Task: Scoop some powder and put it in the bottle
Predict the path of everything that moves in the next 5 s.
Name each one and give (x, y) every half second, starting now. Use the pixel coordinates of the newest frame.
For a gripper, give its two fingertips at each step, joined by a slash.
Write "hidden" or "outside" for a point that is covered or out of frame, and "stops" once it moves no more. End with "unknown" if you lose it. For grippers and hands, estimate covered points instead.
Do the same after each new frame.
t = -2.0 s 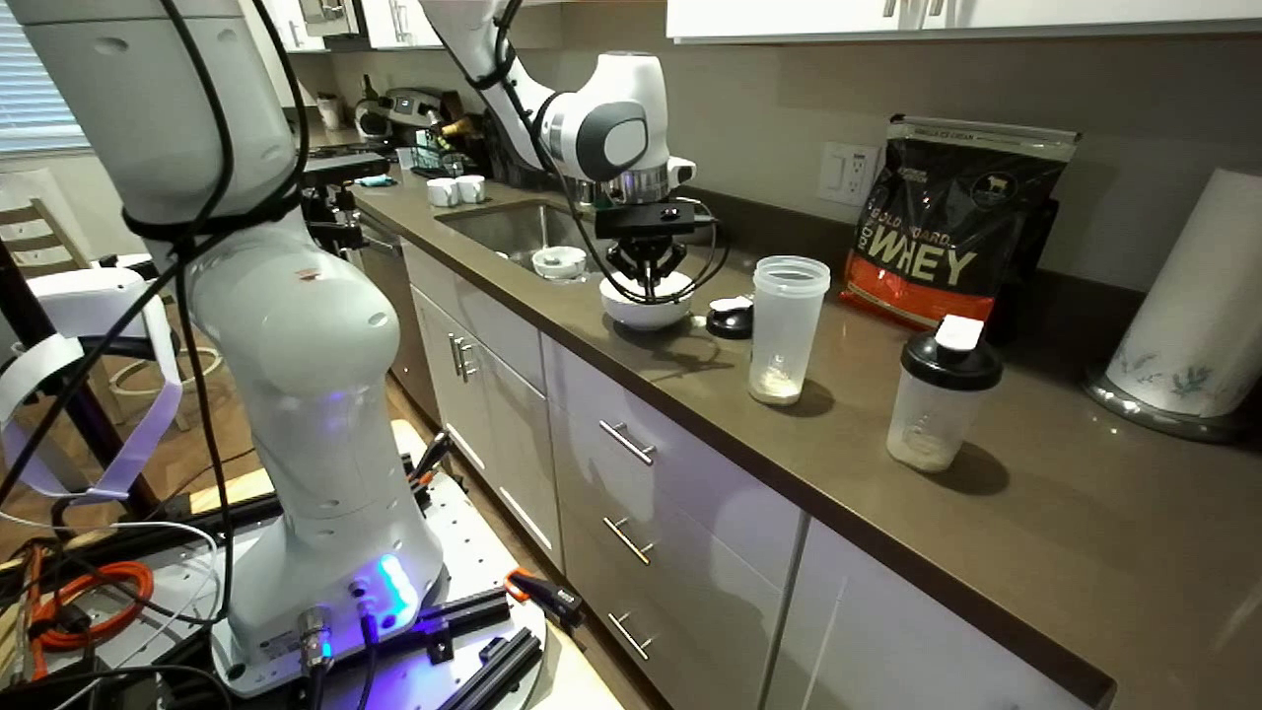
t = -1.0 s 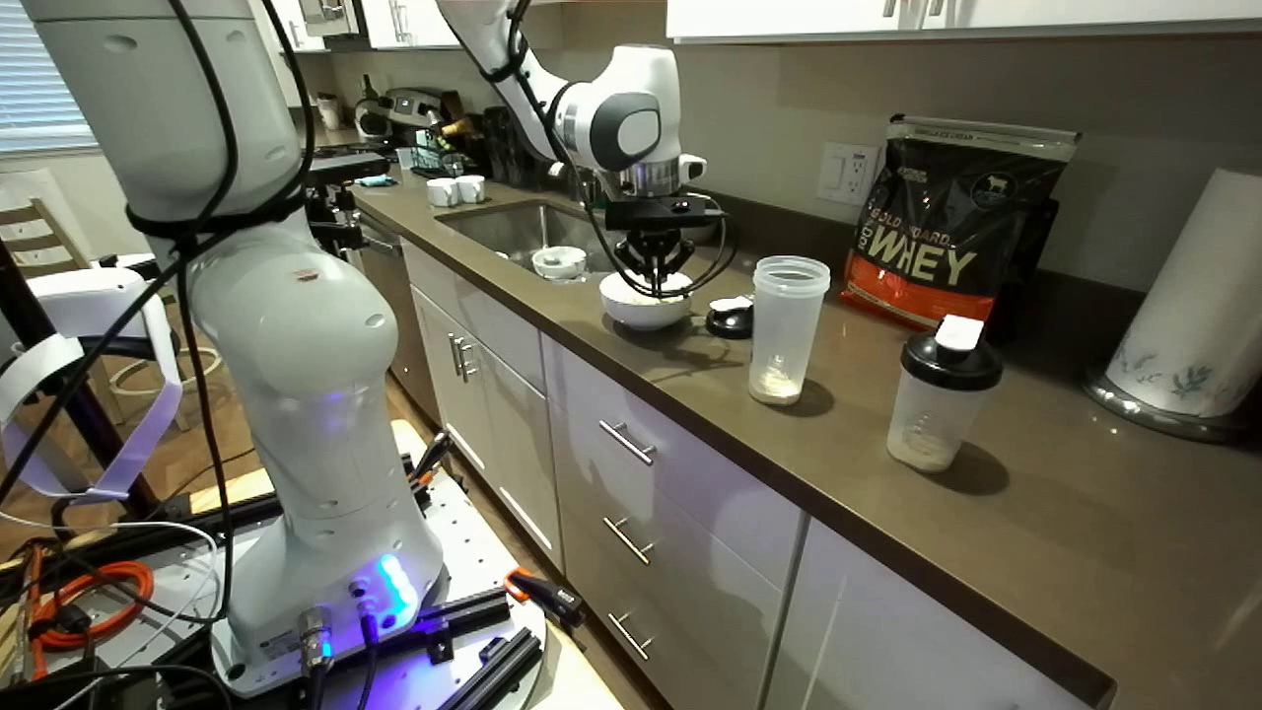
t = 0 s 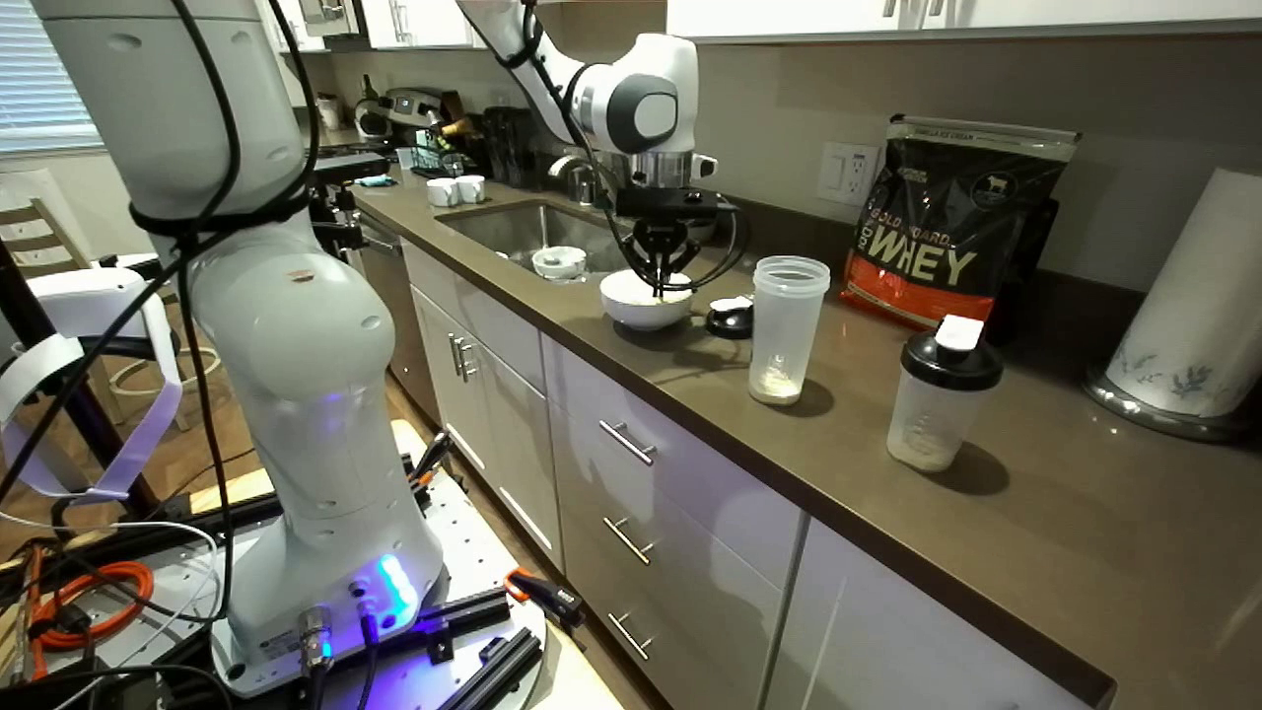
white plastic scoop: (659, 292) (657, 292) (655, 291) (651, 289) (647, 288) (643, 286) (644, 279) (642, 269) (642, 266) (648, 261) (655, 256)
gripper: (659, 296)/(657, 296) (660, 294)/(658, 294) (660, 291)/(658, 291) (655, 287)/(653, 286) (649, 280)/(647, 280) (647, 279)/(645, 279) (652, 271)/(651, 270) (645, 259)/(644, 258) (645, 260)/(644, 259) (648, 265)/(647, 264) (658, 252)/(657, 251)

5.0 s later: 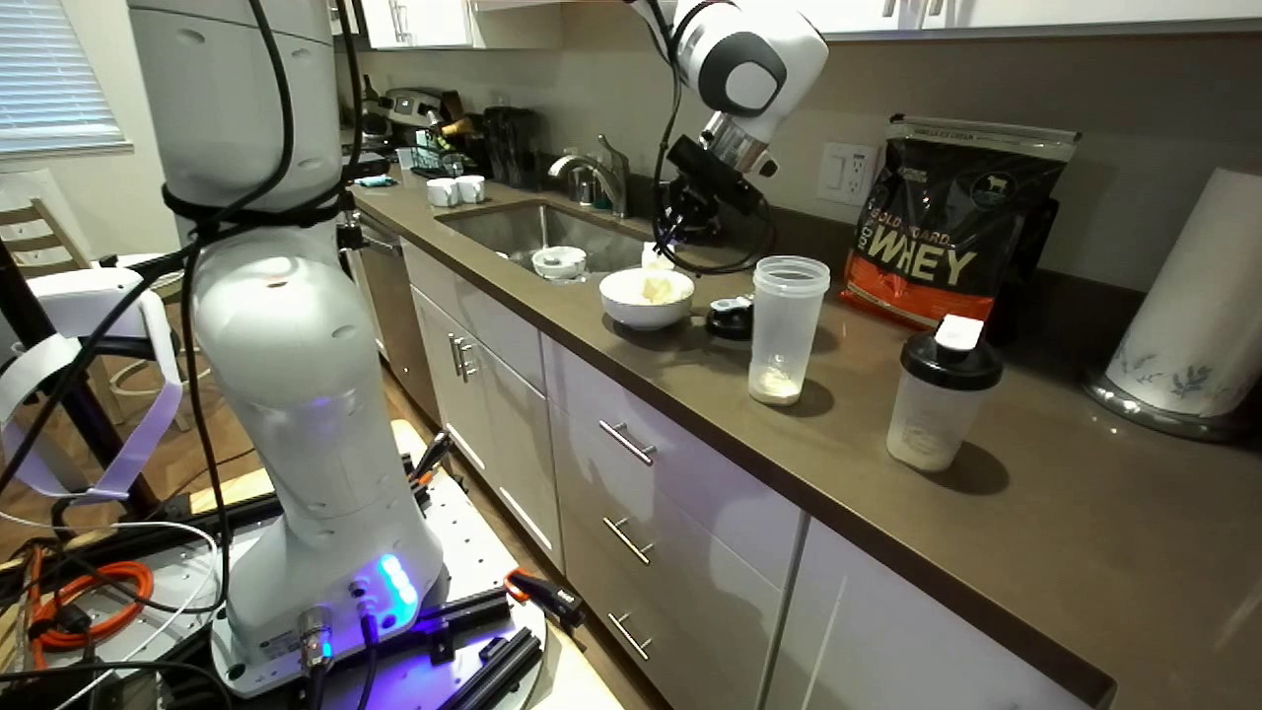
white plastic scoop: (655, 256) (661, 246) (660, 243) (657, 236) (655, 224) (662, 212) (690, 201) (723, 200) (752, 203) (781, 206) (798, 219)
gripper: (658, 252)/(657, 251) (662, 242)/(661, 241) (660, 241)/(659, 240) (654, 232)/(653, 231) (647, 225)/(646, 224) (653, 209)/(652, 208) (683, 200)/(682, 199) (714, 199)/(713, 198) (741, 201)/(740, 200) (768, 205)/(767, 204) (786, 215)/(785, 214)

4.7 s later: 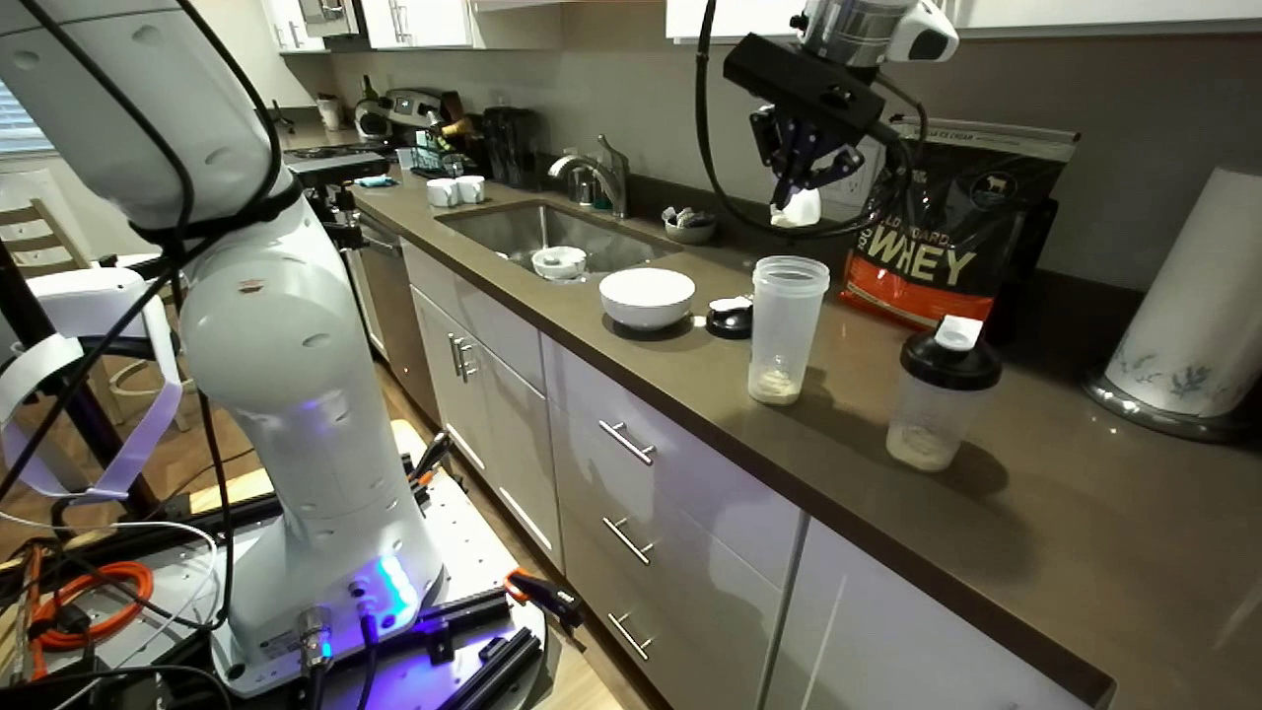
white plastic scoop: (795, 207) (801, 229) (805, 242) (809, 249) (810, 252) (807, 253) (801, 243) (782, 222) (741, 203) (706, 203) (686, 225)
gripper: (780, 206)/(778, 206) (789, 225)/(787, 225) (776, 245)/(775, 244) (791, 245)/(790, 244) (793, 255)/(792, 254) (789, 257)/(788, 256) (784, 246)/(783, 245) (766, 226)/(765, 225) (725, 208)/(723, 208) (693, 204)/(691, 204) (673, 225)/(672, 225)

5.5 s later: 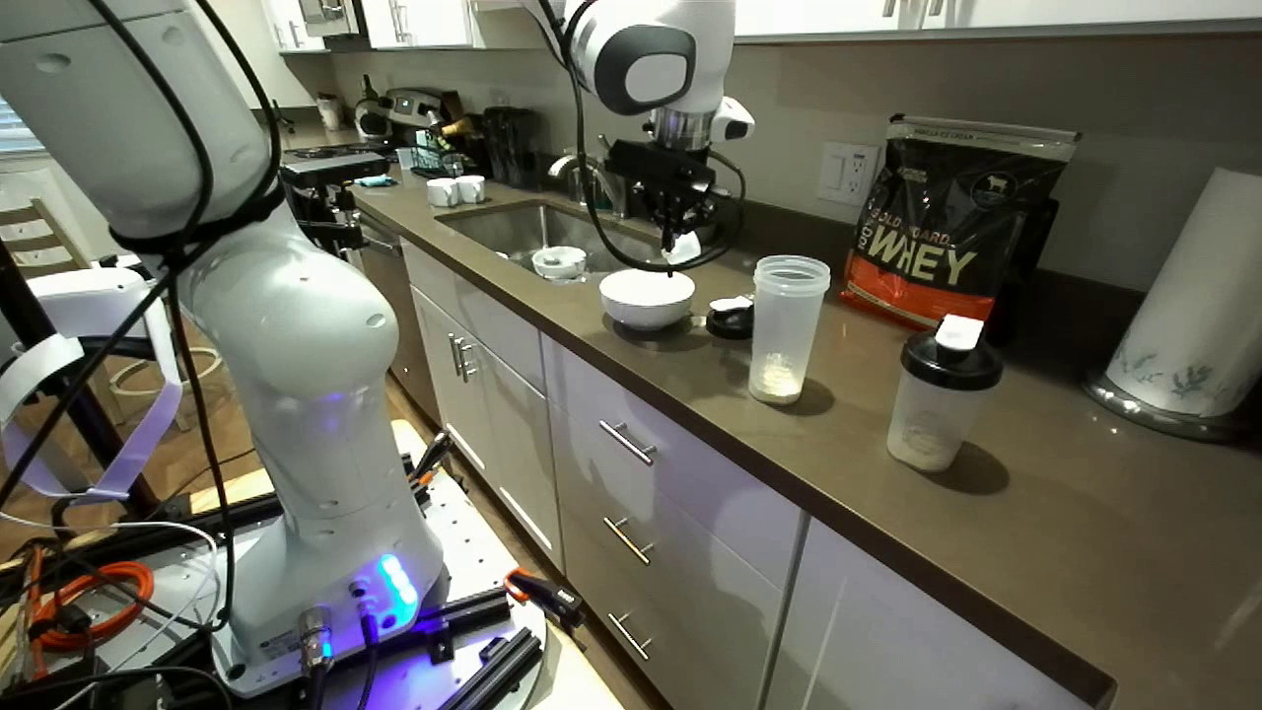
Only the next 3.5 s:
white plastic scoop: (680, 250) (670, 267) (663, 282) stops
gripper: (668, 249)/(667, 248) (659, 268)/(657, 268) (649, 283)/(648, 282) (644, 294)/(643, 294) (644, 296)/(643, 296) (647, 299)/(632, 295) (661, 286)/(622, 278) (678, 262)/(625, 257)

